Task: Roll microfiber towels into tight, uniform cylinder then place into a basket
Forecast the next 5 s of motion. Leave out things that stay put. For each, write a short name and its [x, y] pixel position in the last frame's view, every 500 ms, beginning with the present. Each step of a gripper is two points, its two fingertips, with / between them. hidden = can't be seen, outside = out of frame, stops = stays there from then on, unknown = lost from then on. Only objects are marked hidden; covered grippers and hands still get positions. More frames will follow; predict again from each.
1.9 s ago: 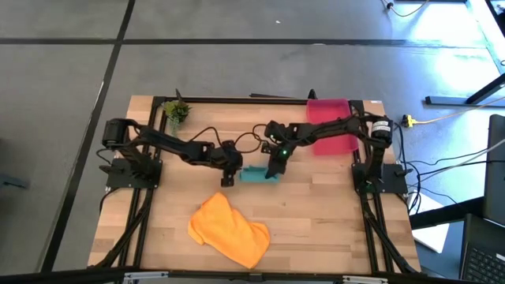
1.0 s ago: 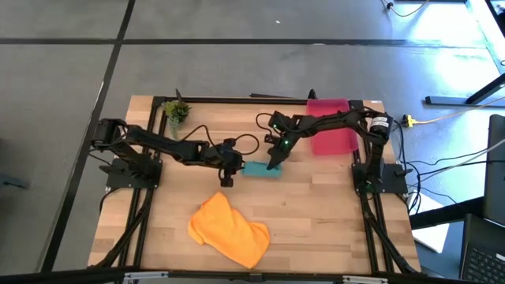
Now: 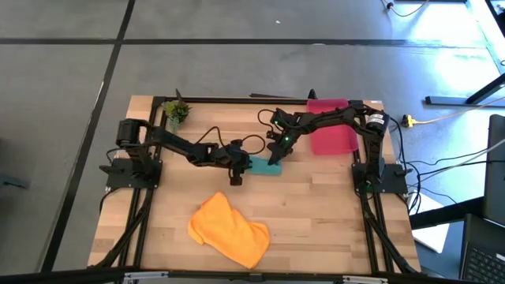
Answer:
robot's left gripper: [251, 163]/[251, 167] [251, 164]/[251, 167] [250, 164]/[250, 168] [249, 164]/[250, 168] [249, 164]/[249, 168] [249, 164]/[249, 168] [249, 163]/[249, 167] [242, 156]/[242, 160] [250, 164]/[250, 167] stops
robot's right gripper: [269, 165]/[269, 165] [268, 164]/[269, 164] [268, 159]/[270, 159] [267, 155]/[267, 152] [267, 168]/[268, 164] [269, 168]/[270, 164] stops

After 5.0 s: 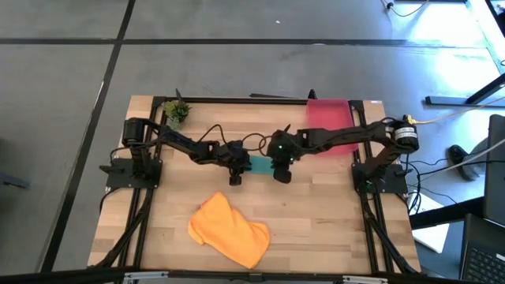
robot's right gripper: [271, 168]/[272, 164] [275, 176]/[275, 171] [275, 177]/[275, 172] [275, 180]/[274, 175] [276, 182]/[275, 177] [276, 181]/[277, 162] [271, 173]/[271, 154] [268, 172]/[269, 154] [266, 175]/[266, 158] stops

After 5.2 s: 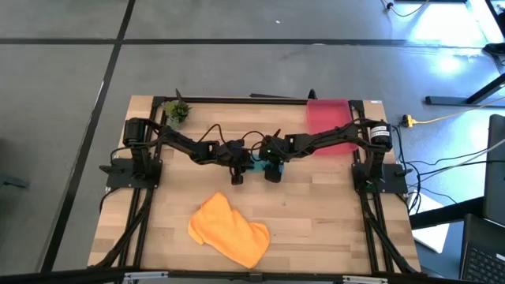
robot's left gripper: [253, 164]/[253, 168] [254, 164]/[254, 168] [254, 164]/[254, 168] [254, 164]/[254, 169] [254, 163]/[254, 169] [253, 163]/[254, 169] [253, 163]/[254, 169] [253, 163]/[254, 169] [253, 163]/[254, 169] [254, 162]/[254, 168] [244, 153]/[245, 160]

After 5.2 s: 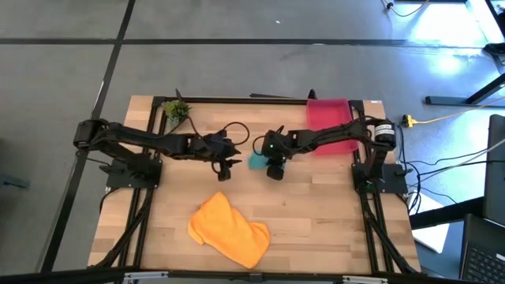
teal microfiber towel: [267, 160] [278, 141] [301, 131] [324, 121] [329, 119] [326, 120] [321, 121] [318, 121] stops
robot's right gripper: [267, 164]/[268, 162] [279, 142]/[279, 140] [307, 121]/[308, 119] [326, 119]/[327, 118] [328, 119]/[330, 118] [326, 123]/[327, 123] [317, 125]/[319, 125] [313, 125]/[315, 125] [312, 125]/[315, 124] [306, 124]/[315, 123] [306, 120]/[315, 119]

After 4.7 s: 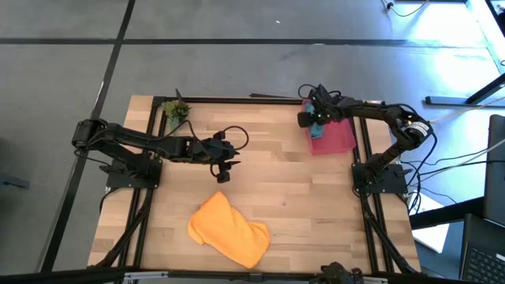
orange microfiber towel: [229, 231] [229, 231] [229, 231] [229, 231] [229, 231] [229, 231] [229, 231] [229, 231] [229, 229] [229, 215] [229, 205]
robot's left gripper: [239, 155]/[240, 162] [239, 155]/[240, 162] [239, 155]/[240, 162] [229, 170]/[230, 177] [214, 193]/[217, 198] [213, 191]/[217, 196] [217, 195]/[220, 200] [219, 196]/[219, 196] [221, 193]/[221, 193] [220, 181]/[220, 181] [219, 173]/[219, 173]
robot's right gripper: [306, 122]/[314, 121] [307, 121]/[315, 119] [314, 109]/[323, 108] [292, 130]/[299, 124] [282, 162]/[285, 152] [281, 170]/[284, 159] stops

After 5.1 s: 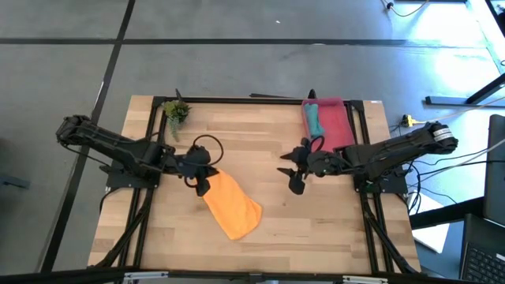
robot's left gripper: [218, 172]/[218, 172] [216, 175]/[216, 175] [213, 193]/[213, 193] [206, 184]/[206, 184] stops
robot's right gripper: [277, 169]/[281, 159] [264, 184]/[264, 173] [250, 189]/[246, 178] [261, 199]/[258, 189] [265, 211]/[267, 204] [258, 210]/[261, 204] [257, 210]/[259, 206] [258, 208]/[259, 206] [258, 209]/[260, 205] [255, 210]/[257, 206] [257, 208]/[257, 207]

